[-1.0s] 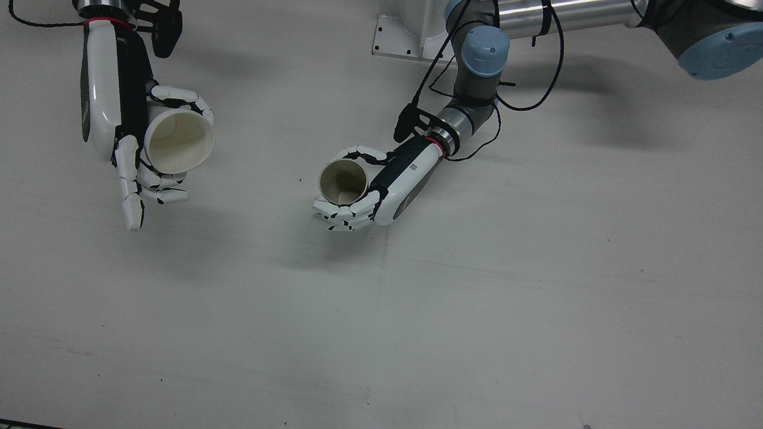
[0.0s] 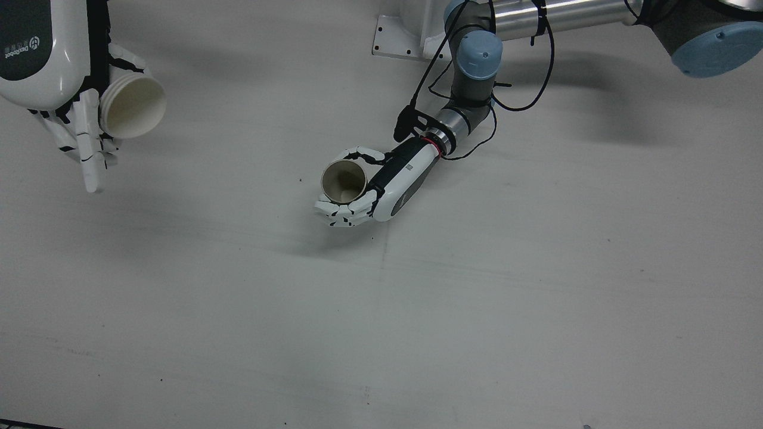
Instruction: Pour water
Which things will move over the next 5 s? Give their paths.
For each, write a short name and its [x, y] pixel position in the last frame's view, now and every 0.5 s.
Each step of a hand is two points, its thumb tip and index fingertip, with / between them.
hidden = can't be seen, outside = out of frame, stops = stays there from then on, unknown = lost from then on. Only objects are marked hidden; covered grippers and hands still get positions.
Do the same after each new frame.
white paper cup: [128, 102] [121, 128] [117, 144] hidden hidden hidden hidden hidden hidden hidden hidden
beige cup: [343, 181] [340, 177] [347, 182] [371, 200] [395, 218] [468, 241] [594, 266] [659, 280] [711, 287] [734, 279] [758, 271]
left robot hand: [147, 74]/[94, 189] [140, 101]/[82, 219] [120, 117]/[66, 232] [78, 115]/[41, 219] [36, 113]/[16, 206] [8, 112]/[0, 197] outside outside outside outside outside
right robot hand: [334, 161]/[317, 204] [331, 157]/[313, 199] [337, 161]/[319, 205] [358, 177]/[342, 228] [378, 193]/[364, 251] [444, 214]/[436, 276] [562, 238]/[566, 301] [624, 252]/[638, 321] [666, 262]/[688, 335] outside outside

